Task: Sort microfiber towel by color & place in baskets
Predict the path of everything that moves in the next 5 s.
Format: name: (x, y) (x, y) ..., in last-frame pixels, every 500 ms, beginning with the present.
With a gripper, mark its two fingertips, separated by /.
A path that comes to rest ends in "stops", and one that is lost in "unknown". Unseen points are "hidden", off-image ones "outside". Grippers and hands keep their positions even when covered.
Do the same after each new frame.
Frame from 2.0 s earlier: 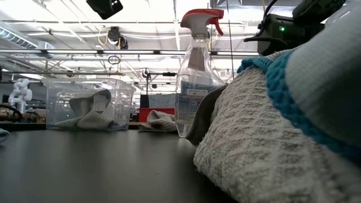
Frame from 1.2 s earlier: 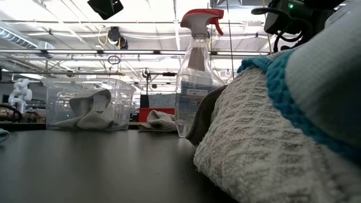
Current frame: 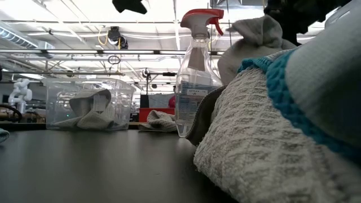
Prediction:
gray microfiber towel: (255, 50) (245, 33) (236, 17) (218, 5) (205, 3) (205, 3) (205, 3) (205, 3) (193, 4) (169, 10) (143, 27)
robot's left gripper: (145, 11)/outside outside outside outside outside outside outside outside outside outside (145, 17)/(146, 16)
robot's right gripper: (252, 44)/(252, 46) (244, 15)/(244, 16) outside outside outside outside outside outside outside outside outside

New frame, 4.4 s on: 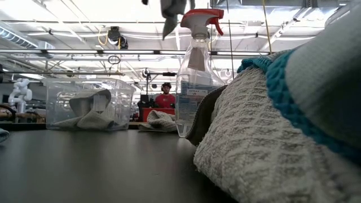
gray microfiber towel: (174, 7) (148, 24) (123, 41) (106, 50) (95, 67) (87, 83) (85, 96) (85, 101) (89, 105) (93, 108) (95, 109)
robot's left gripper: outside (150, 14)/(150, 13) (128, 34)/(128, 34) (111, 45)/(112, 45) (101, 63)/(101, 63) (96, 75)/(97, 75) (95, 88)/(97, 88) (93, 90)/(96, 90) (90, 85)/(96, 84) (94, 79)/(100, 76) (101, 76)/(106, 70)

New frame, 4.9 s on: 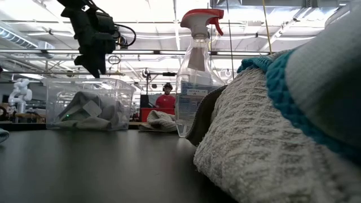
robot's left gripper: (99, 77)/(104, 72) (111, 64)/(115, 55) (125, 36)/(125, 24) outside outside outside outside outside outside outside outside
robot's right gripper: outside outside outside (251, 6)/(254, 13) (262, 41)/(267, 40) (266, 61)/(273, 59) (280, 87)/(287, 85) (279, 101)/(289, 99) (282, 113)/(293, 113) (281, 124)/(292, 124) (286, 134)/(294, 133)

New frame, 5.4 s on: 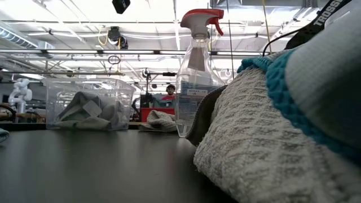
blue microfiber towel: hidden hidden hidden hidden hidden hidden (256, 60) (255, 32) (257, 10) (260, 6) (267, 4)
robot's right gripper: (290, 134)/(291, 134) (290, 134)/(291, 134) (286, 130)/(287, 130) (278, 103)/(279, 103) (275, 87)/(276, 87) (266, 68)/(266, 69) (259, 39)/(259, 40) (260, 2)/(260, 3) outside outside outside

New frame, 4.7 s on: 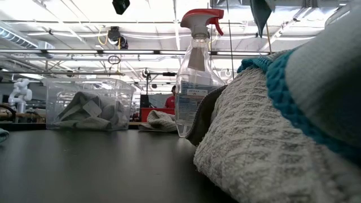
blue microfiber towel: (261, 5) (271, 3) (293, 7) (310, 11) (324, 14) hidden hidden hidden hidden hidden hidden
robot's left gripper: outside outside outside outside outside outside (149, 4)/outside (153, 9)/outside stops

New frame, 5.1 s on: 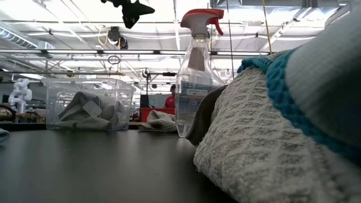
robot's left gripper: (152, 9)/outside (152, 9)/outside (152, 5)/outside outside outside outside outside outside outside outside outside

